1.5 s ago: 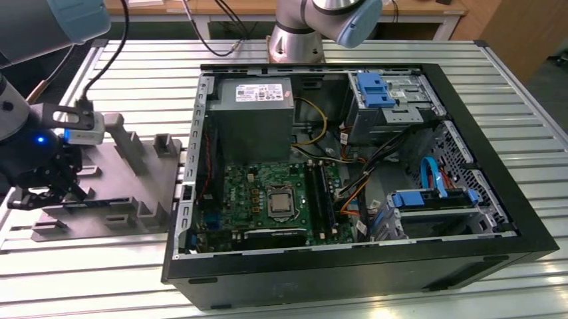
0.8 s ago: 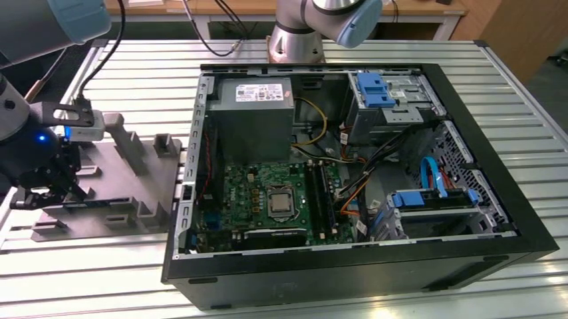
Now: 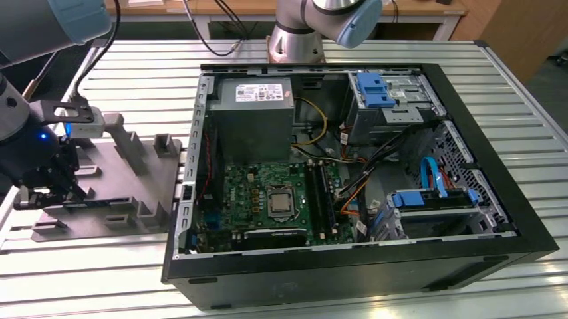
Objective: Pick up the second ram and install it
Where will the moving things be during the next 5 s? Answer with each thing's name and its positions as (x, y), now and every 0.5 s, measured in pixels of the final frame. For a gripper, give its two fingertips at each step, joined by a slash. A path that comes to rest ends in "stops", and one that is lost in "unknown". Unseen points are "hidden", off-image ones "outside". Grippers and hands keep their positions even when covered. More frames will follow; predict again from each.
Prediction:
gripper: (84, 205)/(83, 205) (83, 205)/(83, 205) (83, 205)/(83, 205) (84, 204)/(83, 206) (85, 199)/(81, 211) (85, 198)/(81, 213) (88, 200)/(83, 214) (90, 203)/(86, 217) (95, 207)/(91, 221) (97, 210)/(94, 222) (97, 213)/(95, 219)

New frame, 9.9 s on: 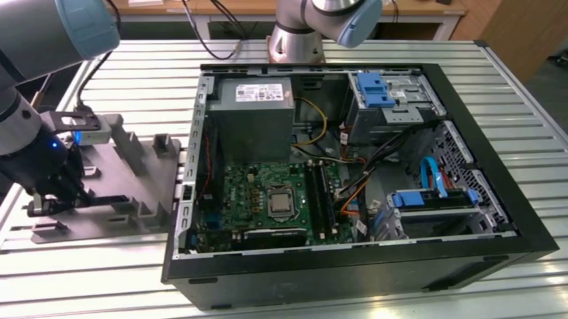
RAM stick: (85, 203) (83, 200) (81, 198) (79, 195) (78, 193) (76, 191) (74, 189) (73, 187) (71, 185) (69, 183) (67, 181)
gripper: (90, 209)/(89, 212) (87, 207)/(86, 209) (84, 205)/(84, 207) (82, 203)/(82, 205) (80, 201)/(79, 203) (78, 199)/(77, 201) (76, 197)/(75, 199) (74, 195)/(73, 197) (72, 193)/(71, 195) (70, 191)/(69, 194) (67, 189)/(67, 192)

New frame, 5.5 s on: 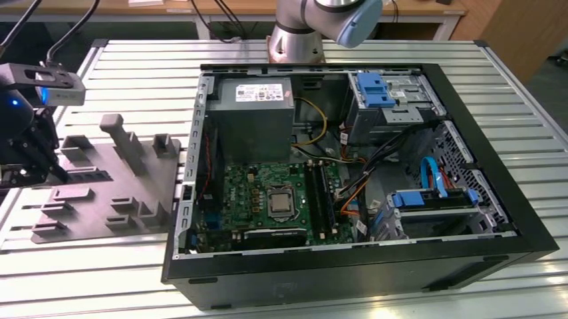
RAM stick: (66, 179) (64, 176) (62, 174) (60, 173) (58, 170) (56, 168) (54, 165) (52, 163) (50, 161) (48, 158) (46, 156)
gripper: (65, 188)/(65, 190) (64, 186)/(63, 188) (61, 184)/(60, 186) (59, 182)/(58, 185) (57, 180)/(56, 183) (55, 178)/(54, 181) (53, 176)/(52, 179) (50, 174)/(49, 176) (47, 171)/(46, 174) (45, 169)/(44, 172) (42, 166)/(41, 169)

